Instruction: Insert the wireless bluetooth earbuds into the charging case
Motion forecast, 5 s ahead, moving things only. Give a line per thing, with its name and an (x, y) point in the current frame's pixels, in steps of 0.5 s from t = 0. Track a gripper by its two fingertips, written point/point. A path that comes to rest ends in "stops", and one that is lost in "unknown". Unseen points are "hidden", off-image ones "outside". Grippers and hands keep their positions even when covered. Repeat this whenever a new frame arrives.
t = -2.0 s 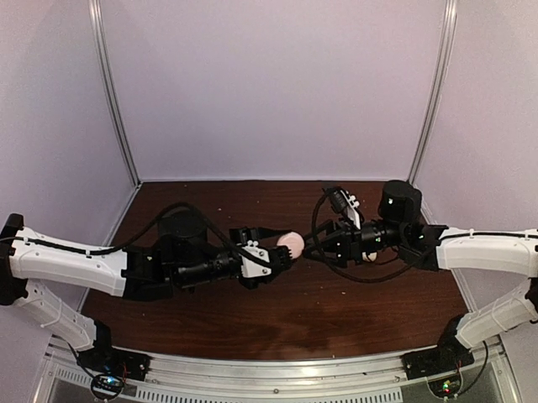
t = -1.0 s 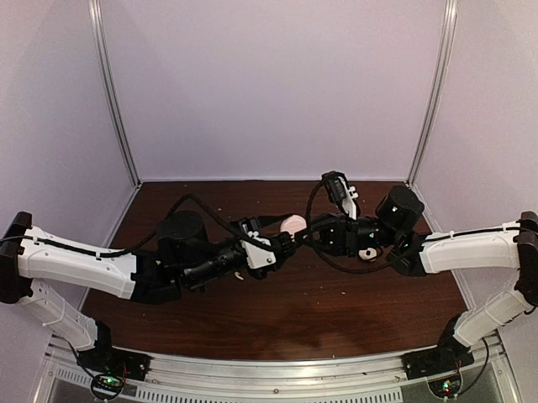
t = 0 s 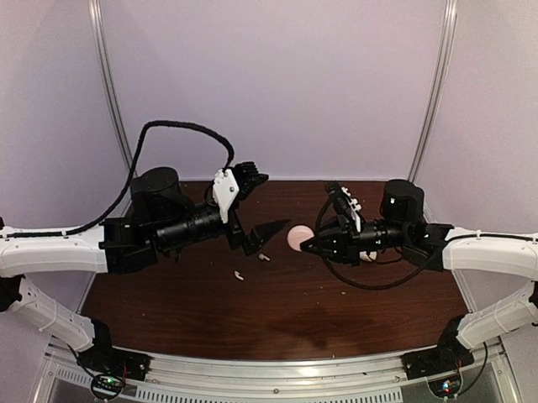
pink charging case: (300, 238) (303, 243) (301, 241) (308, 242) (315, 243) (319, 243) (319, 246) stops
white wireless earbud: (264, 258) hidden (264, 258) (264, 258) (264, 258) (264, 258) (264, 258) (264, 258) (263, 260) (261, 263) (243, 293)
robot's left gripper: (268, 180)/(289, 222) (292, 220)/(301, 246) (281, 205)/(290, 224) (255, 199)/(268, 214) (243, 230)/(257, 236) (247, 245)/(263, 248) (252, 250)/(268, 252) (257, 257)/(270, 258) (263, 253)/(272, 256) (263, 257)/(267, 259) (254, 288)/(256, 290)
robot's right gripper: (301, 246)/(301, 241) (303, 251)/(303, 246) (302, 252)/(302, 246) (306, 255)/(307, 249) (314, 252)/(315, 247) (318, 253)/(319, 247) (318, 257)/(319, 251) stops

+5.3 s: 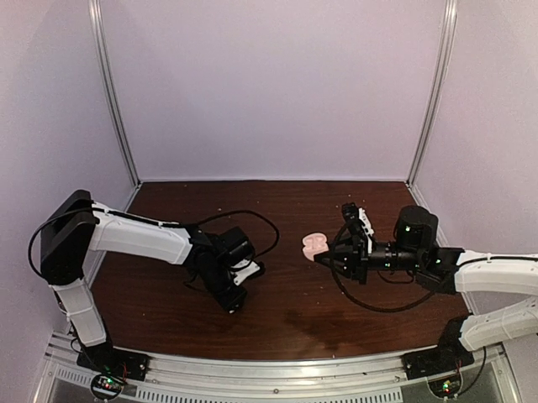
pink charging case: (315, 247) (315, 246) (315, 246) (315, 247) (316, 244) (320, 232) (322, 217) (334, 214) (340, 219) (341, 223) (342, 223)
white wireless earbud: (232, 310) (232, 309) (233, 308) (232, 308) (235, 296) (246, 239) (261, 260) (267, 289) stops
robot's left gripper: (234, 303)/(240, 309) (230, 302)/(236, 309) (235, 300)/(241, 306) (234, 303)/(238, 308) (236, 298)/(240, 302) (249, 217)/(253, 220) (261, 178)/(266, 183) (257, 205)/(268, 213) (252, 278)/(262, 283) (265, 283)/(275, 288) (269, 287)/(278, 292)
robot's right gripper: (315, 257)/(316, 252) (315, 257)/(316, 251) (315, 257)/(316, 251) (315, 257)/(316, 251) (315, 257)/(316, 252) (319, 242)/(320, 236) (318, 227)/(320, 219) (331, 222)/(335, 215) (335, 231)/(338, 225) stops

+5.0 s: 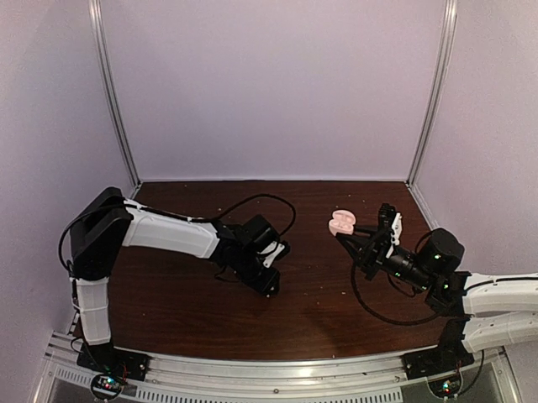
pink charging case: (342, 223) (343, 223) (343, 223) (342, 223) (330, 230) (319, 227) (313, 224) (310, 226) stops
white wireless earbud: (268, 293) (269, 294) (269, 294) (269, 270) (269, 208) (286, 211) (299, 222) (303, 225) stops
robot's left gripper: (269, 287)/(277, 292) (271, 289)/(279, 294) (270, 289)/(275, 293) (269, 274)/(273, 277) (266, 197)/(270, 202) (286, 205)/(290, 214) (299, 217)/(302, 227) (302, 215)/(305, 224) (307, 220)/(310, 230) (306, 221)/(309, 231) (305, 226)/(308, 239)
robot's right gripper: (338, 234)/(342, 228) (339, 233)/(343, 228) (339, 234)/(343, 228) (340, 233)/(343, 227) (326, 243)/(329, 236) (317, 237)/(319, 229) (309, 236)/(310, 228) (305, 240)/(306, 232) stops

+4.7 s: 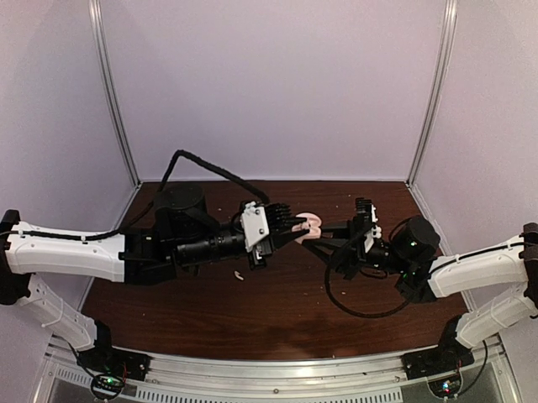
pink charging case: (307, 228) (307, 228) (315, 216) (324, 203) (325, 205) (326, 206) (326, 207) (323, 209) (320, 215) (310, 234) (303, 246)
white wireless earbud: (305, 227) (303, 230) (309, 217) (316, 204) (318, 204) (319, 205) (318, 207) (315, 212) (313, 217) (303, 236) (296, 249)
robot's left gripper: (305, 222)/(308, 232) (303, 223)/(308, 240) (286, 204)/(300, 232) (293, 204)/(301, 212) (305, 199)/(314, 207) (311, 203)/(318, 209) (309, 201)/(314, 205) (309, 201)/(313, 205) (295, 204)/(304, 213) (287, 229)/(288, 255) (290, 241)/(288, 266)
robot's right gripper: (304, 240)/(304, 232) (303, 241)/(304, 233) (306, 229)/(308, 223) (320, 212)/(324, 208) (320, 216)/(326, 212) (321, 217)/(326, 213) (321, 217)/(326, 212) (316, 221)/(321, 216) (317, 225)/(322, 219) (305, 256)/(307, 248) (302, 261)/(303, 253)

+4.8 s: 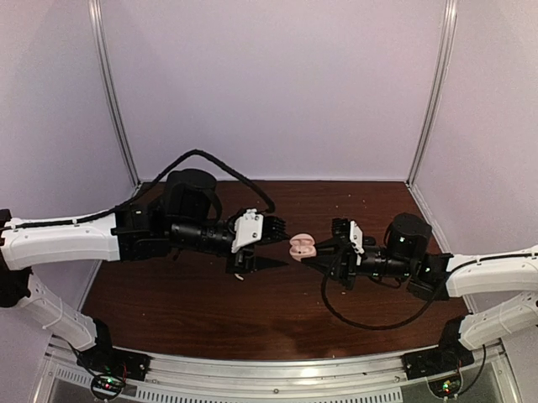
pink charging case: (303, 248) (303, 243) (322, 231) (322, 234) (322, 234) (322, 234) (320, 235) (318, 236) (318, 236) (320, 236) (322, 233)
white wireless earbud: (296, 250) (297, 245) (316, 233) (315, 235) (315, 235) (315, 235) (313, 236) (311, 237) (311, 238) (313, 237) (315, 234)
white wireless earbud: (239, 275) (239, 275) (239, 275) (239, 275) (239, 275) (240, 277) (241, 261) (242, 244) (236, 255) (222, 295) (223, 295)
robot's left gripper: (288, 239)/(287, 264) (290, 238)/(290, 259) (233, 237)/(245, 244) (228, 264)/(240, 266) (231, 272)/(241, 274) (240, 272)/(245, 273) (242, 270)/(245, 271) (240, 234)/(242, 235) (234, 264)/(237, 265) (223, 288)/(229, 292) (225, 287)/(232, 293)
robot's right gripper: (302, 261)/(303, 253) (303, 254)/(304, 247) (320, 241)/(323, 236) (320, 244)/(322, 238) (320, 244)/(322, 238) (320, 244)/(322, 238) (320, 244)/(322, 238) (316, 246)/(319, 241) (317, 244)/(319, 239) stops

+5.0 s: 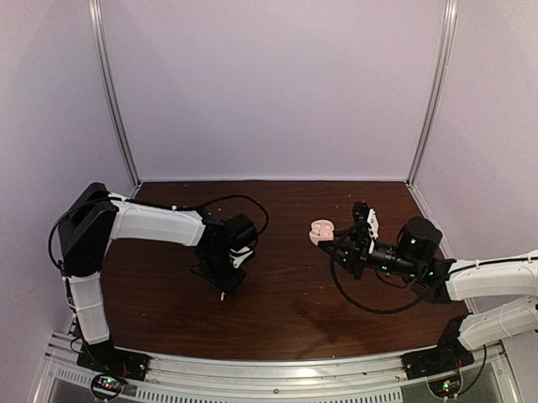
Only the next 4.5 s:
pink charging case: (322, 233) (322, 232) (323, 232) (321, 234) (316, 229) (306, 220) (303, 221) (306, 221) stops
white wireless earbud: (315, 234) (316, 234) (316, 234) (314, 235) (309, 230) (299, 221) (296, 222) hidden hidden hidden
white wireless earbud: (223, 295) (222, 295) (221, 295) (221, 295) hidden (267, 201) (292, 199) (304, 208) (309, 215) (310, 214)
robot's left gripper: (225, 287)/(232, 292) (222, 291)/(227, 296) (222, 292)/(226, 295) (226, 288)/(229, 290) (236, 234)/(239, 235) (265, 195)/(269, 198) (295, 198)/(298, 202) (305, 210)/(308, 214) (308, 214)/(311, 218) (309, 212)/(312, 217)
robot's right gripper: (320, 242)/(322, 237) (320, 241)/(323, 236) (320, 242)/(323, 236) (320, 243)/(323, 237) (315, 240)/(318, 235) (304, 226)/(307, 221) (298, 232)/(302, 225) (302, 231)/(306, 223) stops

